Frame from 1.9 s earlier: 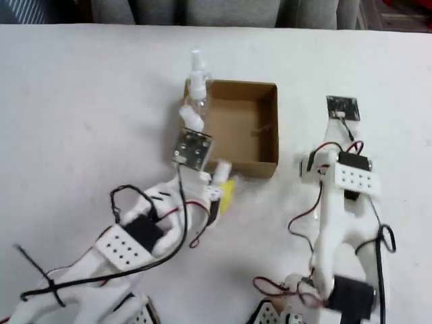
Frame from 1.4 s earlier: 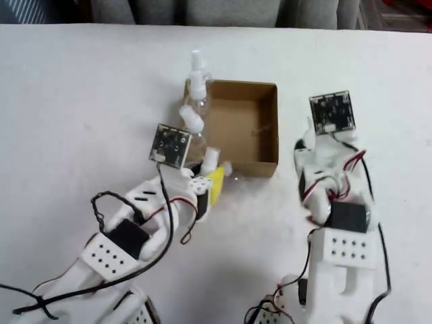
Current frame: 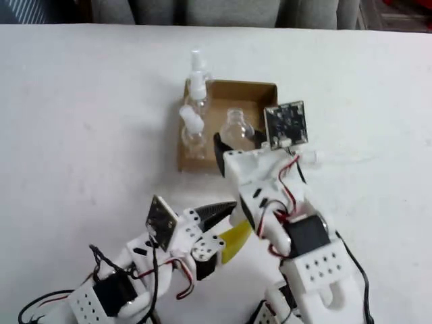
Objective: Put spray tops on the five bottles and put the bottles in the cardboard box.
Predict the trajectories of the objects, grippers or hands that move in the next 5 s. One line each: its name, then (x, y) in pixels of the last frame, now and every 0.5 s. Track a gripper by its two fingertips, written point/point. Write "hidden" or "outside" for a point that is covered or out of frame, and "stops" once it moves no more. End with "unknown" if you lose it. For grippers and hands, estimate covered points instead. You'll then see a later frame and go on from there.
white spray top: (238, 216) hidden (230, 206) (194, 156) (170, 92) (178, 60) (185, 82) (192, 103) (206, 116) (211, 118) (214, 121)
clear plastic bottle: (237, 133) (243, 172) (270, 168) (301, 166) (275, 183) (263, 195) (251, 199) (238, 204) (235, 207) (234, 206) (235, 203)
left gripper: (237, 203)/(250, 220) (239, 207)/(251, 222) (228, 197)/(243, 210) (182, 155)/(209, 158) (159, 85)/(186, 86) (164, 49)/(196, 48) (173, 73)/(204, 71) (181, 97)/(211, 95) (196, 111)/(224, 113) (200, 113)/(228, 115) (204, 117)/(232, 120)
right gripper: (217, 134)/(256, 131) (219, 167)/(257, 158) (248, 159)/(285, 153) (284, 159)/(318, 158) (258, 181)/(290, 175) (249, 196)/(277, 186) (235, 200)/(264, 188) (220, 205)/(251, 191) stops

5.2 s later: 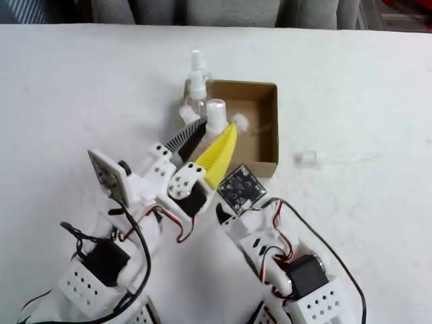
white spray top: (217, 123) (215, 125) (215, 125) (204, 119) (201, 119) (206, 134) (252, 195) (231, 155) (239, 144) (247, 142) hidden
clear plastic bottle: (236, 202) (234, 204) (236, 204) (240, 200) (252, 191) (288, 150) (283, 118) (298, 109) (280, 127) (269, 137) (266, 135)
left gripper: (207, 119)/(234, 123) (205, 121)/(233, 124) (206, 119)/(233, 125) (194, 110)/(221, 116) (192, 112)/(218, 115) (197, 129)/(223, 132) (248, 184)/(267, 202) (224, 146)/(246, 157) (232, 138)/(251, 150) (240, 139)/(257, 153) (244, 145)/(261, 161)
right gripper: (219, 204)/(250, 191) (217, 206)/(248, 192) (219, 206)/(250, 192) (223, 201)/(254, 189) (235, 193)/(266, 181) (269, 154)/(303, 148) (267, 124)/(300, 117) (277, 111)/(313, 109) (263, 132)/(296, 126) (254, 143)/(285, 135) (251, 143)/(282, 135)

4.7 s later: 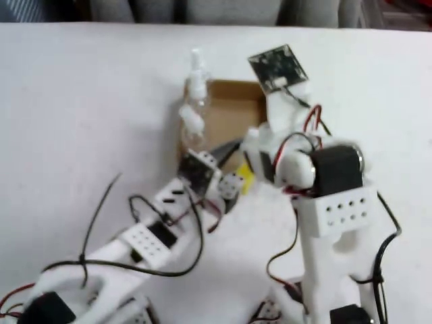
white spray top: (249, 142) hidden (206, 108) (183, 95) (154, 80) (165, 88) (176, 95) (186, 103) (184, 104) (184, 106) (195, 114)
clear plastic bottle: (267, 137) (265, 133) (265, 145) (258, 164) (250, 186) (246, 190) (242, 194) (238, 198) stops
left gripper: (242, 140)/(259, 155) (246, 148)/(263, 165) (205, 110)/(228, 114) (172, 90)/(195, 87) (142, 75)/(162, 65) (153, 83)/(175, 75) (164, 90)/(189, 85) (175, 98)/(202, 96) (171, 99)/(200, 97) (171, 102)/(201, 100) (184, 111)/(212, 109)
right gripper: (252, 144)/(283, 135) (250, 143)/(282, 134) (250, 154)/(281, 146) (243, 169)/(274, 160) (235, 184)/(265, 175) (231, 187)/(261, 177) (226, 190)/(258, 179) (222, 193)/(254, 182) stops

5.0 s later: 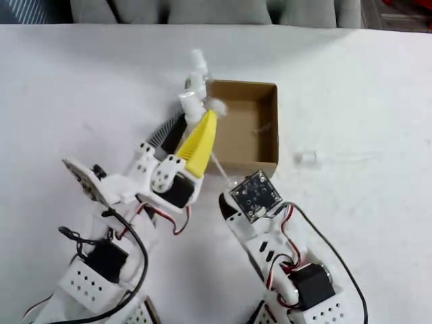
white spray top: (195, 114) (216, 129) (223, 136) (230, 143) (232, 166) (233, 170) (245, 164) (255, 149) (254, 135) (246, 125) (247, 120)
clear plastic bottle: (238, 198) (238, 198) (240, 198) (241, 197) (243, 197) (244, 195) (251, 187) (256, 167) (250, 152) (238, 143) (236, 138)
left gripper: (184, 111)/(212, 109) (205, 126)/(232, 130) (213, 132)/(239, 138) (221, 138)/(245, 146) (230, 142)/(264, 162) (222, 136)/(261, 159) (206, 150)/(237, 164) (198, 170)/(211, 175) (199, 176)/(203, 178) (204, 175)/(208, 178) (208, 175)/(211, 178)
right gripper: (222, 193)/(254, 182) (222, 193)/(254, 182) (223, 193)/(255, 181) (225, 192)/(257, 180) (226, 192)/(258, 180) (227, 190)/(260, 179) (234, 182)/(268, 170) (236, 158)/(273, 148) (228, 140)/(268, 134) (216, 134)/(256, 131) (214, 131)/(255, 129)

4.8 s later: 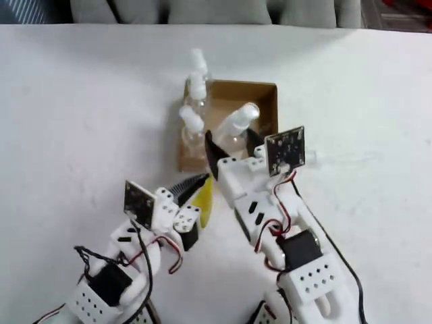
white spray top: (242, 119) (255, 122) (269, 124) (279, 122) (274, 102) (270, 86) (266, 76) (264, 72) (266, 77) (264, 77) (261, 76)
clear plastic bottle: (231, 138) (244, 138) (258, 138) (268, 135) (265, 115) (264, 98) (260, 90) (259, 87) (261, 91) stops
left gripper: (208, 175)/(211, 178) (208, 175)/(211, 178) (207, 175)/(211, 178) (205, 176)/(209, 178) (196, 178)/(200, 179) stops
right gripper: (209, 131)/(249, 129) (223, 130)/(264, 130) (237, 129)/(278, 130) (248, 124)/(289, 127) (246, 105)/(283, 108) (246, 92)/(280, 93) (244, 86)/(276, 86) (243, 78)/(275, 81) (245, 80)/(276, 83) stops

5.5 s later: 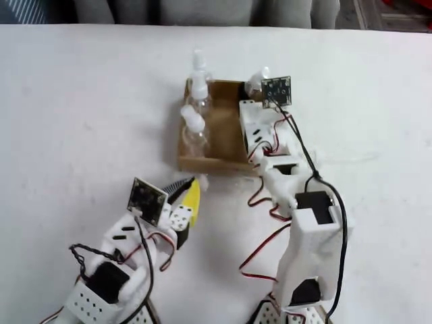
white spray top: (259, 78) (257, 80) (257, 80) (257, 80) (258, 79) (261, 79) (265, 80) (269, 80) stops
clear plastic bottle: (257, 94) (255, 95) (255, 95) (255, 95) (255, 95) (257, 96) (260, 97) (263, 99) stops
clear bottle with spray top: (201, 78) (201, 78) (201, 78) (201, 78) (201, 78) (204, 77) (207, 75) stops
right gripper: (242, 83)/(271, 84) (240, 84)/(270, 85) (240, 84)/(270, 85) (240, 84)/(270, 85) (239, 85)/(276, 83) (238, 89)/(278, 85) (238, 95)/(280, 88) (238, 100)/(282, 91) (240, 98)/(283, 90) (246, 93)/(290, 89) (251, 91)/(297, 87)

